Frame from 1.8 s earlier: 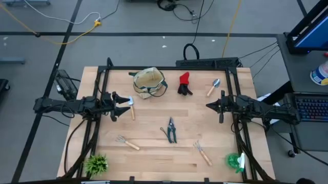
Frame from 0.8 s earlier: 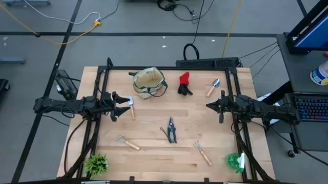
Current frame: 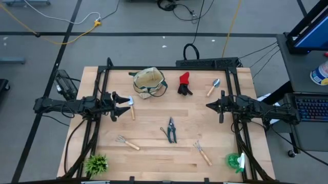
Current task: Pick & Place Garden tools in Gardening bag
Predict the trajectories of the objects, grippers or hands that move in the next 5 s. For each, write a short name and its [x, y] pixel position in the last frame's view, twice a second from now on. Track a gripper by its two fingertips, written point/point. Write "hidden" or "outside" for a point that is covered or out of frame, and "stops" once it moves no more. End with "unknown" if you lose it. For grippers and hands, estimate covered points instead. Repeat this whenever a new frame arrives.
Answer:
red and black glove: [184, 84] [184, 84] [184, 84] [184, 84] [184, 84] [184, 84] [184, 84] [184, 84] [184, 84] [184, 84] [178, 60]
robot's left gripper: [130, 100]/[130, 108] [130, 100]/[130, 108] [130, 98]/[130, 106] [127, 93]/[128, 102] [126, 89]/[129, 98] stops
robot's right gripper: [206, 105]/[206, 105] [206, 102]/[206, 102] [208, 98]/[208, 98] [213, 85]/[213, 85] [191, 78]/[192, 77] [183, 74]/[188, 72] [182, 72]/[189, 70] [183, 74]/[190, 73] [181, 83]/[188, 82] [183, 84]/[185, 84] [176, 57]/[177, 56]

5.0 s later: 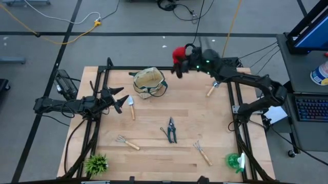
red and black glove: [178, 60] [160, 61] [147, 70] [146, 76] [146, 77] [146, 77] [146, 78] [146, 79] [147, 77] stops
robot's right gripper: [176, 57]/[177, 56] [154, 58]/[154, 55] [143, 69]/[144, 66] [143, 77]/[143, 74] [143, 78]/[144, 73] [144, 77]/[145, 71] [144, 80]/[144, 74] [143, 81]/[144, 75] [147, 76]/[148, 70] [145, 80]/[146, 73] [147, 78]/[148, 67]

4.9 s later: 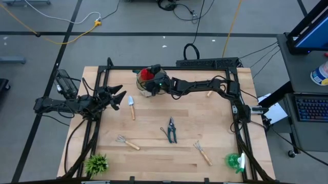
robot's left gripper: [123, 86]/[126, 92] [123, 86]/[126, 92] [123, 85]/[126, 92] [122, 85]/[127, 92] [122, 85]/[127, 92] [122, 85]/[127, 92] [123, 86]/[127, 94] [124, 87]/[127, 96] [126, 90]/[129, 99] [132, 97]/[135, 106] [130, 108]/[134, 116]
robot's right gripper: [147, 78]/[147, 69] [148, 74]/[149, 64] [151, 68]/[154, 58] [160, 62]/[167, 52] [180, 68]/[190, 58] [200, 70]/[209, 63] [200, 81]/[208, 73] [204, 85]/[211, 77] [204, 88]/[211, 81] [204, 91]/[210, 84] [204, 92]/[210, 85]

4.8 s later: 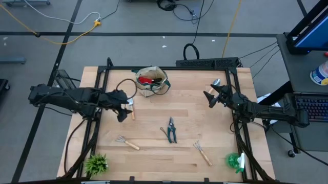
robot's left gripper: [129, 104]/[133, 112] [133, 112]/[137, 118] [126, 127]/[135, 128] [123, 136]/[132, 134] [123, 139]/[132, 136] [129, 145]/[138, 141] [132, 150]/[141, 146] [126, 148]/[136, 144] [126, 144]/[135, 142] [129, 139]/[137, 141] [133, 134]/[141, 137]

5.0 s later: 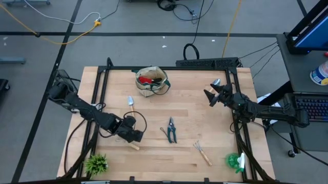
robot's right gripper: [204, 90]/[210, 85] [205, 88]/[210, 84] [205, 87]/[210, 84] [203, 102]/[202, 94] [213, 120]/[207, 109] [227, 130]/[217, 118] [230, 139]/[219, 128] [236, 147]/[223, 138] [248, 154]/[234, 147] [249, 162]/[235, 155] [249, 165]/[235, 157]

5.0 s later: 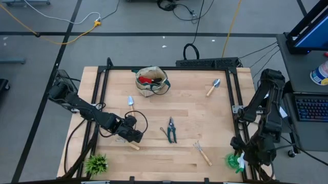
green spray bottle: [235, 162] [235, 162] [235, 162] [235, 162] [234, 161] [230, 157] [221, 150] [206, 137] [185, 104] [164, 72] [158, 73]
robot's right gripper: [249, 165]/[235, 157] [249, 168]/[236, 159] [245, 169]/[232, 160] [244, 168]/[233, 160] [240, 165]/[236, 163] [235, 161]/[234, 160] [228, 150]/[227, 149] [220, 137]/[218, 135] [194, 102]/[194, 99] [173, 75]/[173, 73] [162, 71]/[162, 70]

